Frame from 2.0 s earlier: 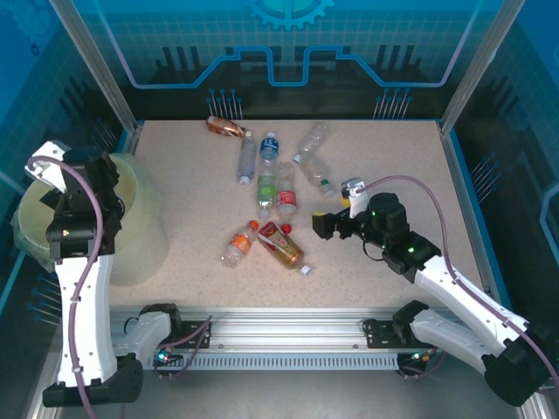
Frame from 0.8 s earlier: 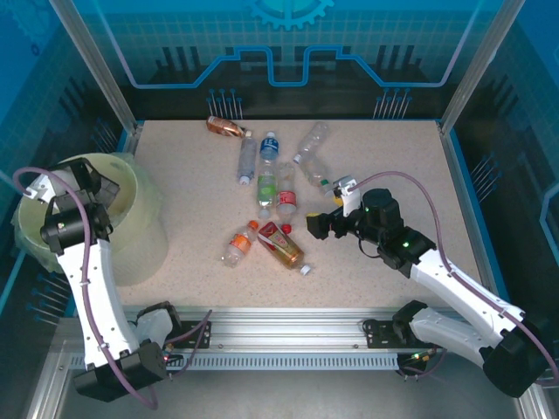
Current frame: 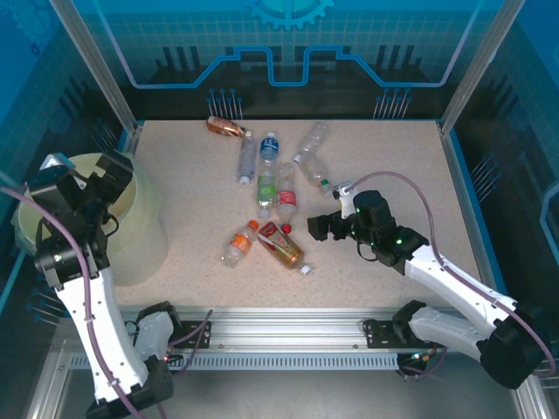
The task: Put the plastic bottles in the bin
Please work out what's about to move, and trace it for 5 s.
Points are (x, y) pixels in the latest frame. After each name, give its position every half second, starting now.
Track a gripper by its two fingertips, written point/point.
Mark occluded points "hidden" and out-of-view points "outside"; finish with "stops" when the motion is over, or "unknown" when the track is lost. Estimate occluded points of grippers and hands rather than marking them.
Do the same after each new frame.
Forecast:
red and gold labelled bottle: (283, 246) (283, 246) (283, 246) (282, 246) (280, 241) (282, 221) (285, 207) (277, 206) (273, 204) (232, 195) (170, 179)
robot's left gripper: (95, 190)/(117, 159) (175, 159)/(197, 145) (220, 169)/(241, 157) (215, 171)/(237, 158) (216, 176)/(238, 163) (220, 193)/(242, 181) (255, 200)/(278, 196) (267, 197)/(287, 194) (269, 197)/(284, 194) (240, 184)/(258, 181) (160, 168)/(182, 163)
robot's right gripper: (311, 219)/(338, 209) (295, 252)/(318, 234) (288, 263)/(311, 243) (280, 265)/(300, 245) (283, 262)/(296, 248) (283, 243)/(298, 230) (283, 228)/(298, 217) (271, 227)/(285, 216) (267, 227)/(284, 213) (282, 222)/(307, 203) (309, 210)/(338, 202)

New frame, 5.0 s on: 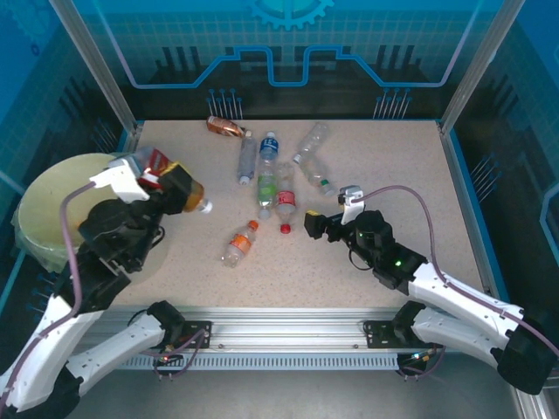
red and gold labelled bottle: (170, 179) (100, 168) (80, 177) (91, 190) (102, 203) hidden hidden (105, 209) stops
orange labelled bottle: (239, 244) (239, 244) (239, 244) (239, 244) (239, 244) (239, 244) (239, 244) (239, 244) (239, 244) (253, 246) (251, 245)
robot's left gripper: (158, 168)/(181, 162) (84, 167)/(112, 152) (48, 180)/(67, 158) (68, 194)/(75, 165) (69, 196)/(74, 159) (86, 174)/(99, 140) (188, 165)/(217, 154) (227, 218)/(259, 217) (232, 235)/(262, 238) (242, 246)/(271, 253) (240, 250)/(265, 253)
robot's right gripper: (309, 210)/(338, 202) (309, 211)/(338, 203) (309, 211)/(338, 202) (313, 209)/(342, 201) (313, 210)/(342, 202) (313, 210)/(342, 203) (315, 211)/(344, 205) (319, 213)/(349, 208) (323, 215)/(352, 211) stops

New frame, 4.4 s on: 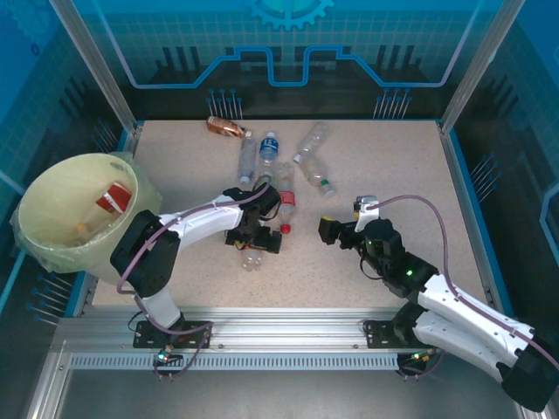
orange labelled bottle: (253, 246) (251, 245) (250, 245) (248, 237) (233, 207) (202, 164) (105, 139) hidden hidden hidden hidden
robot's left gripper: (241, 244)/(271, 250) (241, 247)/(268, 252) (241, 251)/(262, 253) (242, 248)/(258, 248) (232, 216)/(248, 215) (200, 173)/(218, 172) (99, 146)/(122, 139) (44, 191)/(63, 176) (41, 222)/(62, 200) (43, 219)/(67, 192) (88, 189)/(117, 161)
robot's right gripper: (325, 217)/(354, 213) (325, 217)/(354, 213) (322, 219)/(351, 214) (310, 223)/(338, 213) (297, 222)/(322, 206) (282, 220)/(306, 202) (283, 217)/(307, 199) (283, 217)/(308, 199) (280, 217)/(304, 199) (280, 216)/(305, 198) (296, 204)/(325, 196)

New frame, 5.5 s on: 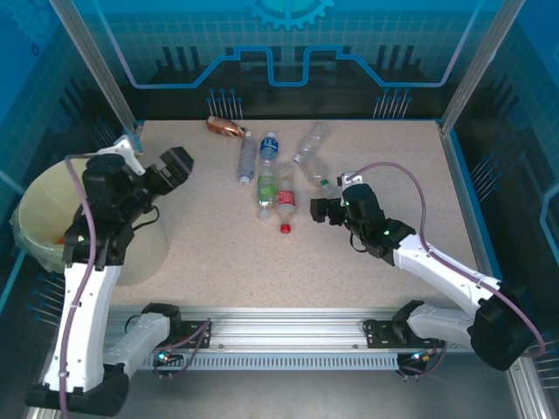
clear bottle with green neck band: (317, 174) (317, 174) (317, 174) (317, 174) (316, 174) (321, 177) (311, 187) (293, 201) (285, 205) (277, 203) (233, 188)
robot's left gripper: (159, 171)/(185, 153) (222, 175)/(250, 168) (212, 182)/(241, 174) (212, 183)/(241, 175) (213, 186)/(242, 178) (224, 186)/(253, 179) (257, 194)/(280, 186) (272, 198)/(297, 192) (279, 194)/(294, 189) (270, 188)/(285, 183) (226, 176)/(242, 171)
robot's right gripper: (317, 200)/(348, 197) (323, 200)/(353, 196) (315, 193)/(341, 183) (314, 195)/(333, 185) (321, 199)/(332, 193) (327, 203)/(337, 199) (317, 217)/(328, 212) (300, 231)/(308, 226) (292, 237)/(301, 229) (290, 235)/(311, 215) (315, 215)/(344, 199)

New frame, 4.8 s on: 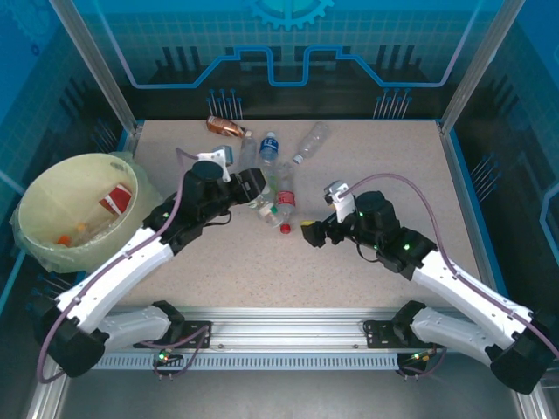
clear bottle with green neck band: (259, 199) (194, 172) (131, 160) (94, 174) (101, 197) (103, 206) (105, 211) (107, 215) stops
robot's left gripper: (246, 179)/(261, 174) (188, 156)/(206, 152) (91, 144)/(115, 132) (50, 179)/(64, 160) (55, 191)/(64, 162) (61, 186)/(72, 151) (119, 155)/(146, 130) (207, 152)/(241, 146) (233, 153)/(263, 152) (231, 155)/(254, 153) (237, 163)/(256, 161)
robot's right gripper: (304, 222)/(329, 203) (326, 208)/(357, 196) (326, 208)/(357, 197) (328, 208)/(359, 197) (329, 208)/(360, 198) (329, 207)/(360, 198) (332, 202)/(363, 196) (333, 202)/(364, 198) (337, 205)/(369, 202) (336, 209)/(367, 205) (332, 212)/(363, 206)

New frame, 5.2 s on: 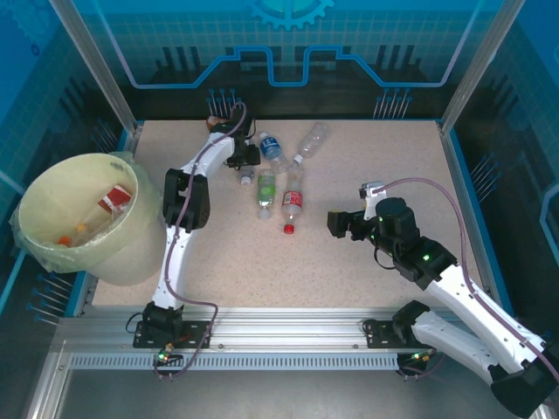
pale blue bottle with white cap: (246, 160) (244, 160) (213, 150) (161, 133) hidden hidden hidden hidden (84, 230) stops
robot's left gripper: (240, 165)/(253, 164) (237, 168)/(250, 167) (232, 147)/(246, 146) (168, 135)/(187, 132) (66, 160)/(88, 152) (31, 204)/(52, 187) (34, 208)/(64, 181) (116, 162)/(150, 145) (172, 152)/(205, 142) (176, 153)/(209, 144) (189, 158)/(219, 149)
robot's right gripper: (332, 212)/(363, 206) (333, 212)/(364, 208) (333, 211)/(364, 209) (331, 210)/(362, 208) (327, 209)/(357, 206) (322, 206)/(352, 203) (317, 209)/(346, 206) (304, 219)/(333, 219) (290, 208)/(319, 209) (284, 209)/(309, 210) (291, 213)/(307, 213)

